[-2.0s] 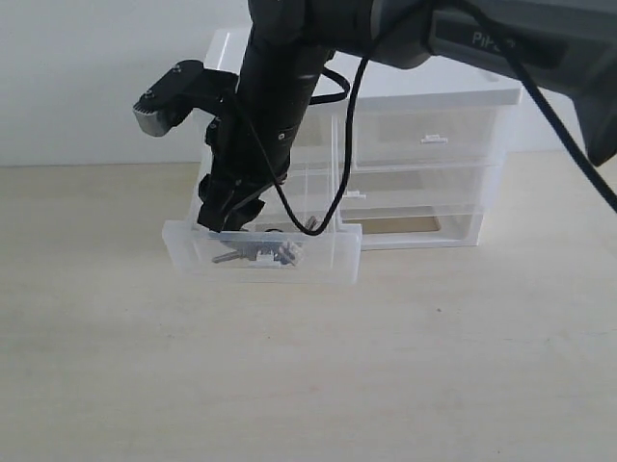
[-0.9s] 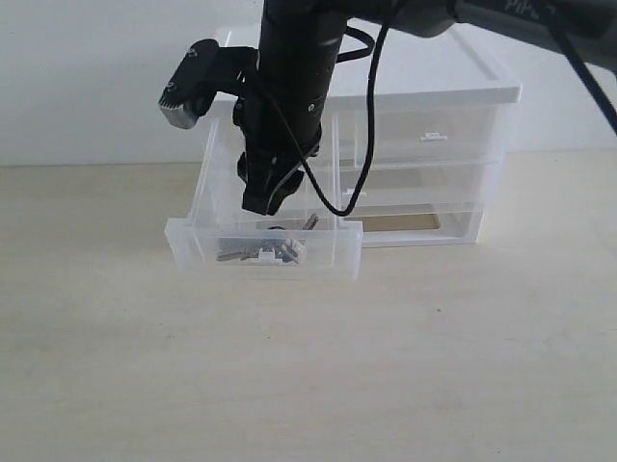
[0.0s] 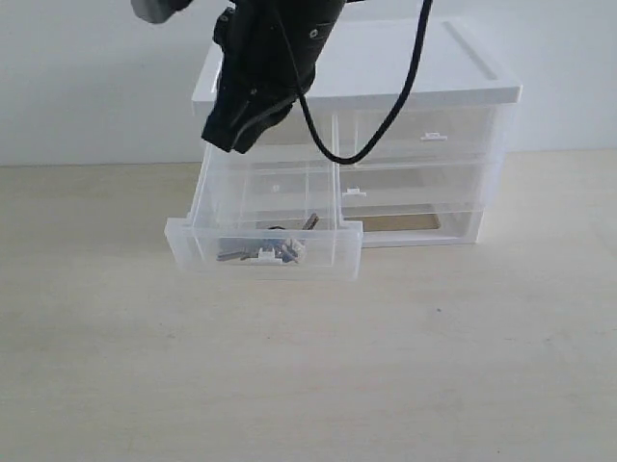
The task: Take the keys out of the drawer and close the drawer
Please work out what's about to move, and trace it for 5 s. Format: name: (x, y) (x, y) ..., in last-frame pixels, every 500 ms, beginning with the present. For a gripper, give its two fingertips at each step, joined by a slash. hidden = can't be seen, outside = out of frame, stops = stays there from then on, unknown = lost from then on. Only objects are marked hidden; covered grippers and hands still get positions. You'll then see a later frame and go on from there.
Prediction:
bunch of keys with blue fob: (269, 248) (269, 248) (263, 238) (258, 203) stops
small clear plastic drawer: (266, 225) (266, 225) (262, 216) (260, 188) stops
robot's right gripper: (231, 147)/(232, 147) (245, 281)/(245, 281) (296, 253)/(297, 252) (283, 153)/(283, 153) (259, 128)/(271, 112) (246, 151)/(271, 129) (252, 165)/(276, 144) (272, 170)/(295, 147) (290, 80)/(291, 80) (345, 218)/(346, 217) (312, 264)/(313, 263)

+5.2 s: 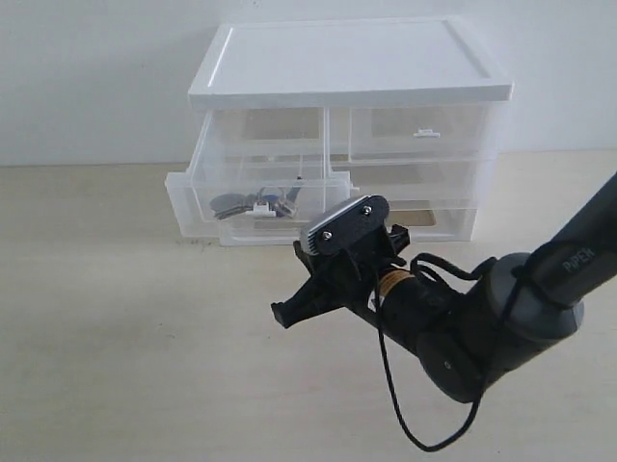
bunch of keys with blue fob: (258, 203) (250, 185) (233, 187) (207, 172) (207, 172) (228, 171) (250, 170) stops
small clear plastic drawer: (260, 187) (250, 171) (237, 177) (217, 170) (217, 170) (240, 168) (262, 167) stops
white plastic drawer cabinet: (347, 130) (344, 132) (334, 139) (319, 141) (319, 141) (331, 135) (343, 130) stops
robot's right gripper: (294, 253)/(295, 253) (283, 203)/(284, 203) (309, 258)/(309, 257) (315, 86)/(316, 86) (204, 78)/(235, 66) (272, 148)/(297, 128) (246, 157)/(271, 140) (260, 158)/(261, 157) (264, 120)/(265, 119) (256, 162)/(279, 145) (233, 155)/(258, 140)

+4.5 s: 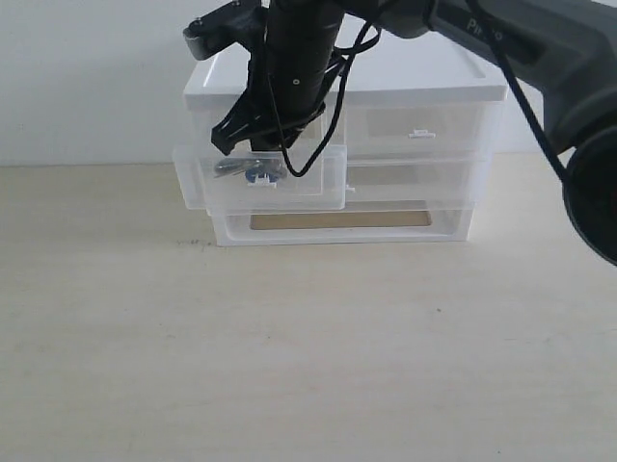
bunch of keys with blue fob: (253, 169) (253, 173) (254, 177) (255, 177) (255, 176) (257, 175) (258, 177) (255, 184) (254, 192) stops
small clear plastic drawer: (262, 167) (263, 171) (264, 175) (264, 175) (265, 174) (266, 172) (268, 174) (268, 181) (267, 187) stops
robot's right gripper: (256, 162)/(279, 145) (233, 155)/(258, 141) (237, 157)/(262, 140) (234, 146)/(258, 125) (276, 195)/(288, 166) (259, 175)/(267, 143) (272, 183)/(275, 161) (269, 186)/(269, 182) (268, 189)/(269, 185) (245, 153)/(262, 114) (249, 175)/(281, 152)

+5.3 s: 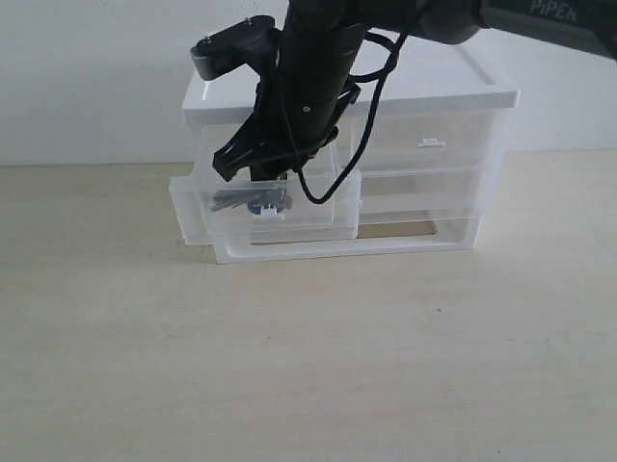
bunch of keys with blue fob: (255, 198) (253, 200) (255, 194) (257, 192) (264, 184) (270, 179) (270, 185) (269, 188) (265, 181) (264, 155) (265, 107)
robot's right gripper: (255, 191)/(287, 170) (257, 186)/(265, 181) (256, 148)/(257, 147) (247, 180)/(277, 157) (263, 188)/(275, 178) (281, 150)/(281, 150) (261, 93)/(262, 92) (256, 192)/(294, 161) (270, 170)/(272, 168) (265, 114)/(266, 113) (258, 55)/(259, 54)

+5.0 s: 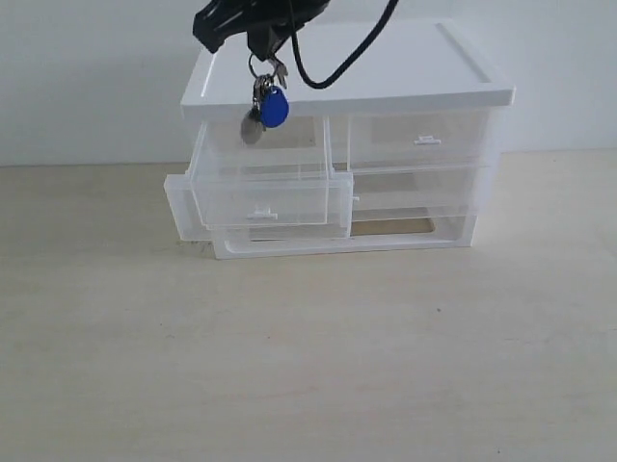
bunch of keys with blue fob: (265, 104) (307, 65) (395, 112) (404, 258) (366, 320) (357, 275) (375, 300) (376, 300) (375, 296) stops
robot's right gripper: (258, 51)/(259, 50) outside (396, 41)/(398, 40) (408, 216)/(409, 215) (368, 281)/(369, 281) (359, 241)/(360, 240) (351, 258)/(383, 242) (394, 319)/(395, 319) (383, 289)/(384, 288) (364, 145)/(364, 145) (319, 104)/(319, 104)

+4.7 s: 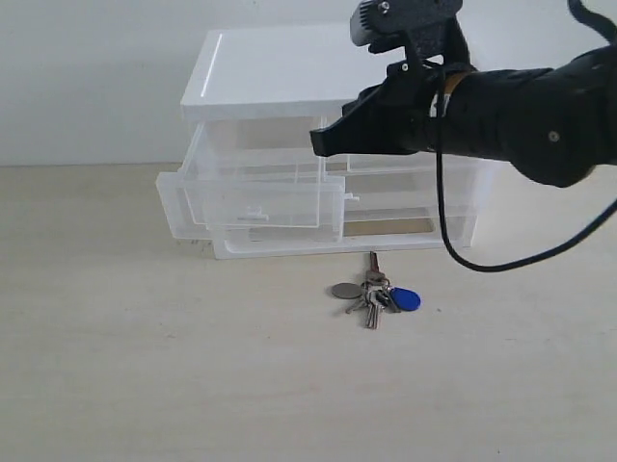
small clear plastic drawer: (254, 191) (250, 187) (246, 183) (243, 180) (243, 180) (248, 168) (261, 137) stops
robot's right gripper: (343, 118)/(344, 118) (316, 97)/(317, 97) (360, 77)/(361, 77) (371, 78)/(372, 78) (263, 181)/(264, 181) (273, 187)/(274, 186) (295, 143)/(295, 142) (287, 133)/(288, 133) (369, 1)/(370, 0) outside outside

